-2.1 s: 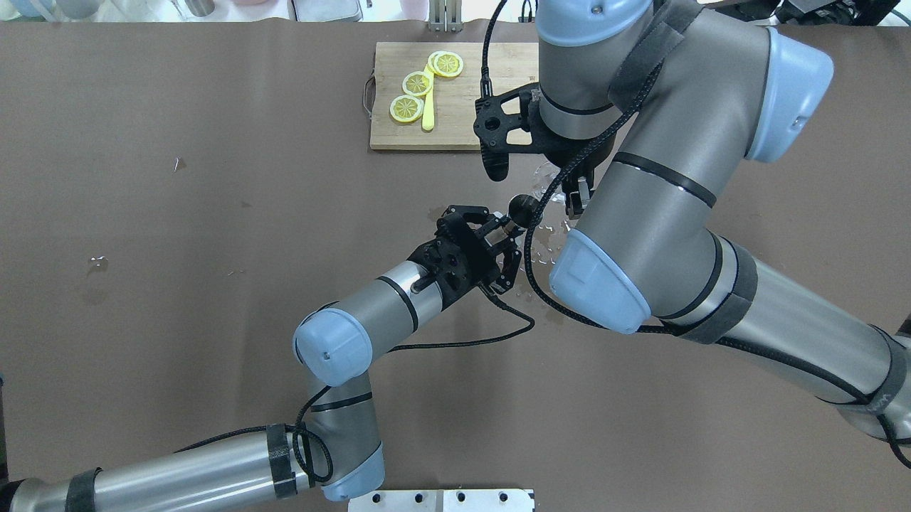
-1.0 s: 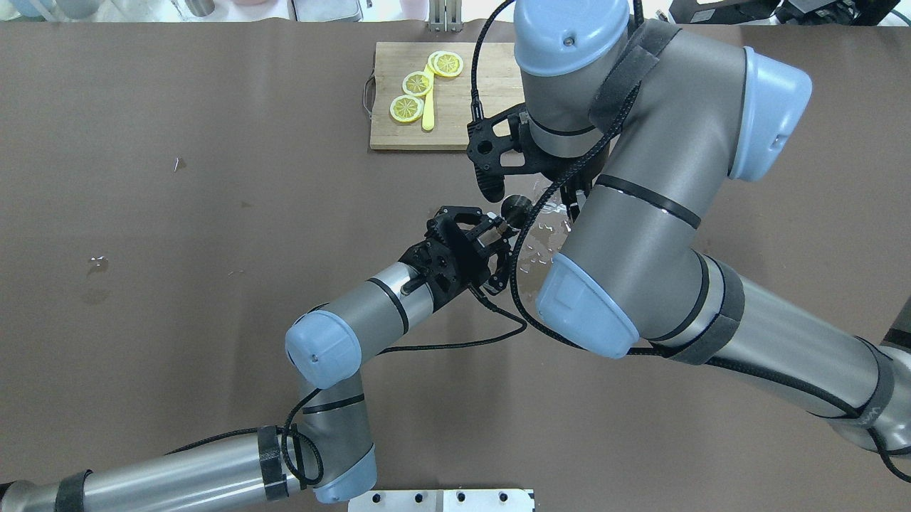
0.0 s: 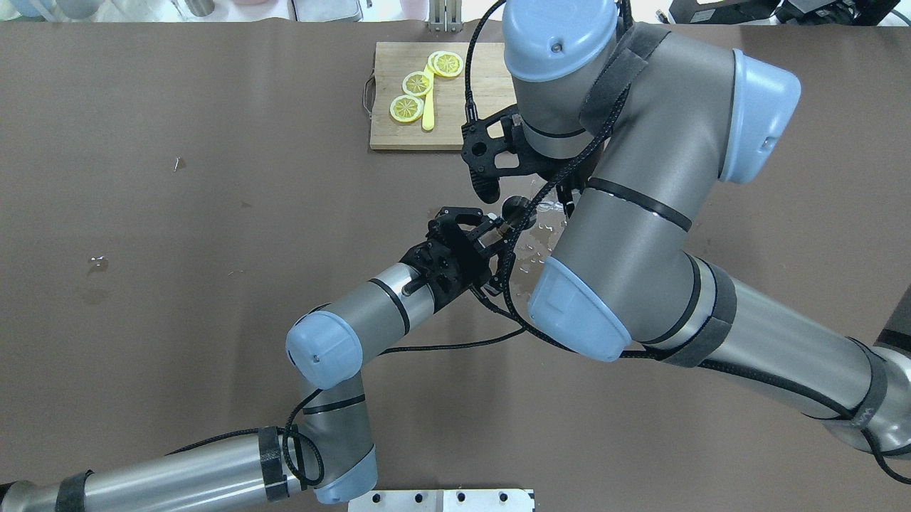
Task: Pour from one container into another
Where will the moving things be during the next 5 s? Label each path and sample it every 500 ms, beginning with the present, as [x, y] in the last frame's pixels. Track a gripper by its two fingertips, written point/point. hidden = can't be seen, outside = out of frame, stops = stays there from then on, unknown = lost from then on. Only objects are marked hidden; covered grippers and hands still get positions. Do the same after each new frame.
steel jigger: [515, 218] [515, 218] [515, 218] [515, 218] [515, 218] [515, 218] [515, 218] [506, 212] [476, 192] [374, 154] [255, 119]
small clear glass cup: [541, 193] [541, 193] [541, 192] [542, 191] [553, 191] [567, 180] [581, 169] [612, 162] [637, 163] [656, 181] [667, 203]
robot's left gripper: [514, 214]/[523, 226] [514, 215]/[523, 226] [514, 214]/[523, 226] [514, 214]/[523, 225] [514, 214]/[523, 226] [515, 214]/[523, 226] [512, 213]/[521, 224] [506, 211]/[515, 223] [481, 186]/[490, 198] [371, 144]/[381, 156] [249, 111]/[260, 122]
robot's right gripper: [574, 217]/[565, 186] [574, 216]/[565, 184] [572, 214]/[563, 182] [568, 216]/[559, 183] [578, 216]/[569, 182] [584, 201]/[578, 166] [585, 203]/[584, 170] [615, 195]/[615, 163] [624, 196]/[628, 165] [643, 208]/[647, 179] [654, 225]/[655, 198]

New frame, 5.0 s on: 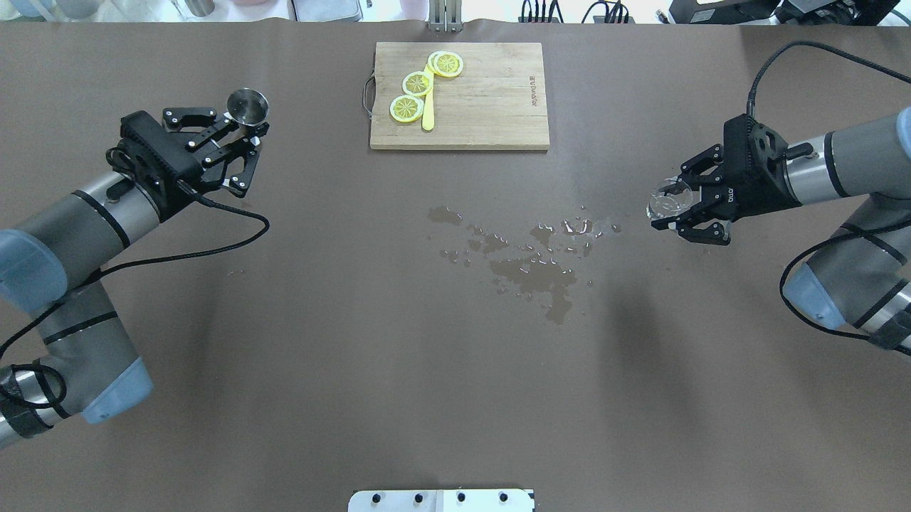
steel jigger: [252, 118] [216, 112] [205, 105] [200, 99] [201, 114] [201, 134] [192, 157] [207, 198] [210, 221] [211, 227] [215, 231]
small clear glass cup: [668, 203] [655, 222] [638, 240] [633, 250] [633, 250] [635, 247] stops
robot's left gripper: [247, 111]/[258, 122] [216, 108]/[229, 117] [222, 101]/[234, 108] [215, 99]/[227, 103] [211, 106]/[224, 109] [211, 130]/[224, 130] [200, 152]/[213, 150] [215, 191]/[227, 189] [214, 210]/[227, 208] [214, 217]/[226, 214] [217, 223]/[229, 221]
robot's right gripper: [654, 226]/[655, 198] [641, 245]/[640, 219] [620, 260]/[618, 235] [623, 268]/[619, 243] [626, 268]/[621, 244] [626, 267]/[622, 241] [633, 274]/[625, 228] [632, 274]/[625, 228] [632, 268]/[624, 222] [631, 252]/[624, 206] [626, 240]/[621, 194]

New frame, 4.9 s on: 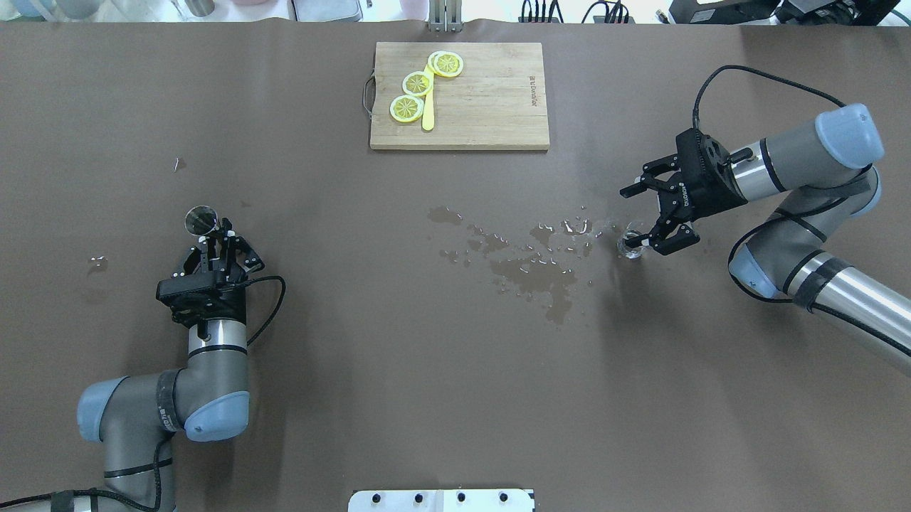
robot's left gripper: [215, 221]/[228, 219] [211, 228]/[237, 224] [197, 239]/[250, 230] [195, 259]/[250, 252] [177, 271]/[236, 268] [154, 260]/[220, 259] [161, 241]/[231, 247] [199, 160]/[267, 179] [170, 52]/[231, 82] [31, 18]/[88, 35] outside
robot's right gripper: [627, 243]/[622, 197] [628, 217]/[627, 172] [637, 170]/[646, 132] [667, 151]/[689, 123] [730, 135]/[769, 113] [809, 120]/[860, 105] [891, 125]/outside outside outside outside outside

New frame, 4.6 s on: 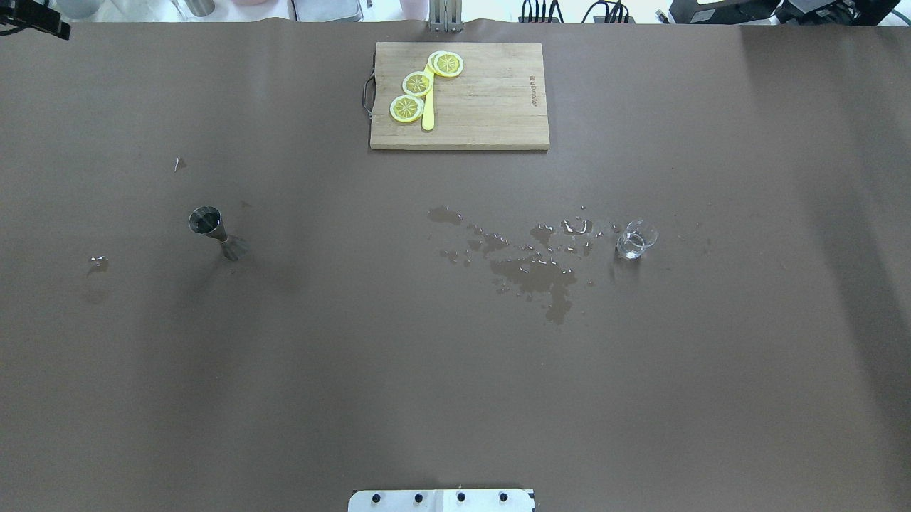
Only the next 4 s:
robot's left gripper: [8, 21]/[65, 34] outside outside outside outside outside stops

